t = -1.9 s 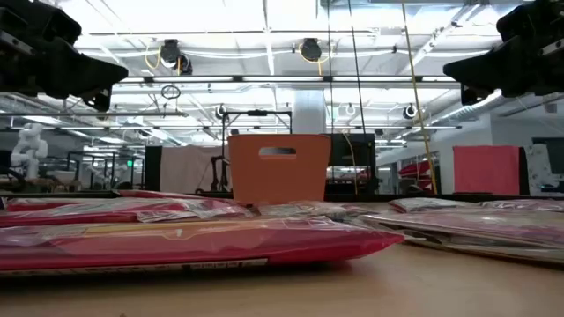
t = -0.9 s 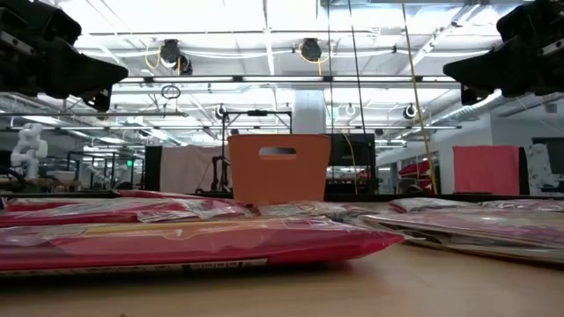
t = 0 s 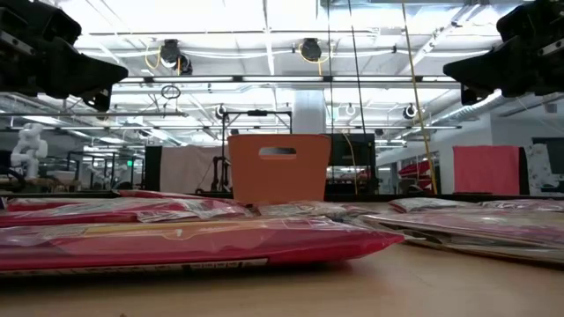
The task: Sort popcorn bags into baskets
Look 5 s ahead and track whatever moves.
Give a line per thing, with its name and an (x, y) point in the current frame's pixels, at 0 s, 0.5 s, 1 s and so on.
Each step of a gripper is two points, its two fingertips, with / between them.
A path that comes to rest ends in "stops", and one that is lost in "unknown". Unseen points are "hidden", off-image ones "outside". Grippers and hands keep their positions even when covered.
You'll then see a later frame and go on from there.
robot's left gripper: (128, 75)/(127, 74) (128, 75)/(127, 75) (128, 75)/(127, 75) (128, 75)/(127, 75) (128, 74)/(127, 73) (129, 55)/(128, 55) outside outside (144, 31)/(143, 31) (152, 63)/(152, 63) (154, 114)/(148, 111)
robot's right gripper: (447, 84)/(447, 84) (447, 84)/(447, 84) (447, 84)/(447, 84) (447, 84)/(447, 84) (447, 84)/(447, 84) (447, 84)/(447, 84) (447, 84)/(447, 84) (447, 85)/(447, 85) (440, 34)/(440, 34) outside (381, 54)/(381, 54)

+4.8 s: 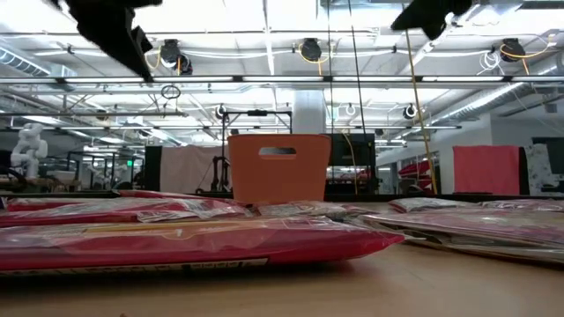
red popcorn bag: (183, 200) (183, 200) (183, 200) (199, 195) (209, 167) (242, 96) (268, 56) (271, 54) (270, 64) (279, 54) (289, 44)
robot's left gripper: (150, 81)/(148, 79) (153, 151)/(142, 158) (145, 192)/(133, 206) (152, 190)/(152, 191) (170, 142)/(169, 143) (210, 78)/(209, 79) (229, 51)/(228, 53) (244, 38)/(243, 42) (236, 43)/(242, 52) (246, 62)/(254, 57) (259, 45)/(264, 24)
robot's right gripper: (391, 27)/(391, 27) (382, 82)/(382, 82) (379, 85)/(379, 85) (363, 72)/(363, 72) (330, 108)/(330, 109) (290, 79)/(294, 98) (287, 43)/(285, 73) (287, 45)/(286, 56) (286, 55)/(286, 57) (299, 51)/(299, 52) (301, 38)/(301, 39)

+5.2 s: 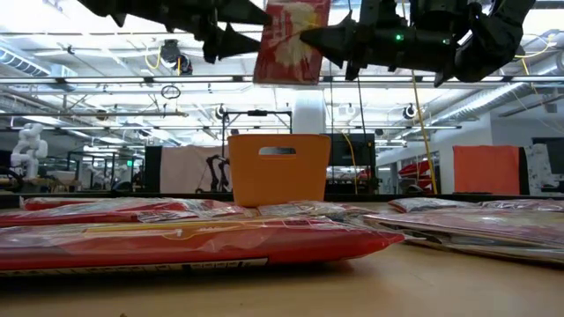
red popcorn bag: (293, 40) (293, 37) (293, 35) (292, 31) (275, 13) (272, 9) (282, 66) (284, 122) (281, 136) (278, 162) hidden
robot's left gripper: (267, 49)/(274, 24) (258, 63)/(265, 47) (280, 54)/(282, 34) (288, 38)/(289, 33) (269, 23)/(269, 21) outside (272, 82)/(272, 82) (273, 124)/(273, 125) (269, 135)/(269, 135) (270, 150)/(269, 152) (280, 144)/(278, 146)
robot's right gripper: (301, 34)/(301, 36) (301, 33)/(301, 34) (302, 26)/(302, 27) (303, 26)/(303, 27) (317, 37)/(320, 47) (343, 51)/(341, 61) (348, 60)/(345, 68) (351, 66)/(348, 74) (357, 79)/(353, 87) (359, 73)/(354, 81) (363, 78)/(358, 85)

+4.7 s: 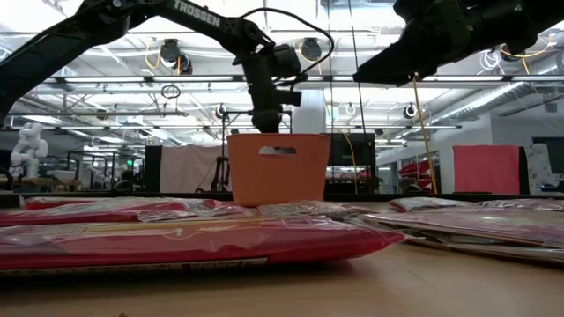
orange basket: (279, 169) (279, 169) (277, 169) (271, 168) (265, 168) stops
robot's left gripper: (277, 146)/(277, 149) (284, 151)/(279, 153) (289, 164)/(286, 167) (274, 183)/(267, 186) (273, 195)/(258, 199) (267, 197)/(266, 197) (272, 177)/(272, 177) (272, 174)/(272, 174) (275, 148)/(275, 148) (264, 139)/(264, 139) (232, 106)/(233, 106)
robot's right gripper: (359, 70)/(354, 78) (365, 82)/(360, 89) (366, 84)/(361, 92) (367, 94)/(364, 102) (368, 97)/(365, 102) (367, 95)/(364, 101) (362, 92)/(362, 98) (364, 96)/(364, 102) (368, 88)/(369, 95) (341, 79)/(348, 82) (293, 103)/(297, 106)

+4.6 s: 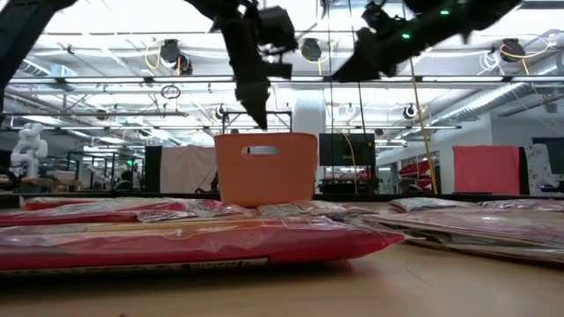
orange basket: (266, 168) (266, 168) (266, 168) (278, 166) (285, 164) (285, 164) (285, 164) (285, 165) (285, 150) (284, 137) (282, 132)
robot's left gripper: (265, 129)/(265, 129) (229, 106)/(229, 106) (233, 121)/(233, 121) (244, 116)/(245, 115) (241, 116)/(245, 114) (250, 111)/(253, 110) (258, 109)/(257, 112) (270, 140)/(265, 147) (262, 147)/(262, 148) (258, 140)/(258, 140) (256, 137)/(256, 138)
robot's right gripper: (331, 78)/(338, 81) (286, 118)/(288, 120) (295, 168)/(293, 165) (301, 185)/(298, 183) (300, 193)/(299, 188) (302, 194)/(300, 190) (302, 194)/(301, 192) (300, 194)/(299, 191) (292, 163)/(292, 160) (279, 151)/(279, 139) (285, 141)/(291, 134)

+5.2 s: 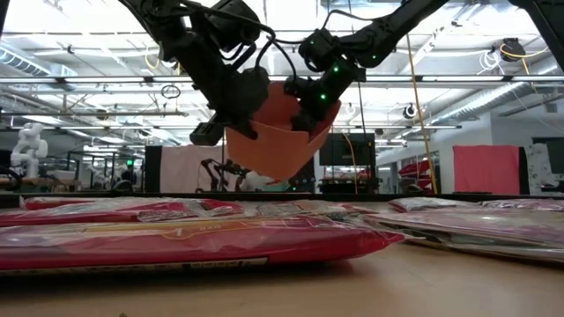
red popcorn bag: hidden hidden hidden hidden hidden hidden hidden hidden (278, 102) (280, 101) (286, 86)
orange basket: (280, 130) (284, 130) (279, 128) (272, 130) (267, 130) (273, 117) (278, 104) (278, 98) (271, 99) (267, 111) (263, 131)
robot's left gripper: (257, 137)/(256, 137) (266, 127)/(266, 127) (266, 124)/(266, 125) (259, 130)/(259, 130) (262, 133)/(262, 133) (258, 116)/(258, 116) (263, 103)/(262, 103) (262, 107)/(262, 107) (260, 112)/(260, 112) (263, 119)/(263, 119) (262, 131)/(262, 131)
robot's right gripper: (290, 140)/(296, 131) (287, 148)/(292, 143) (287, 144)/(287, 144) (283, 121)/(283, 121) (286, 97)/(286, 97) (283, 102)/(286, 94) (284, 109)/(290, 100) (280, 114)/(281, 112) (277, 97)/(277, 97) (280, 82)/(280, 82) (289, 62)/(289, 62)

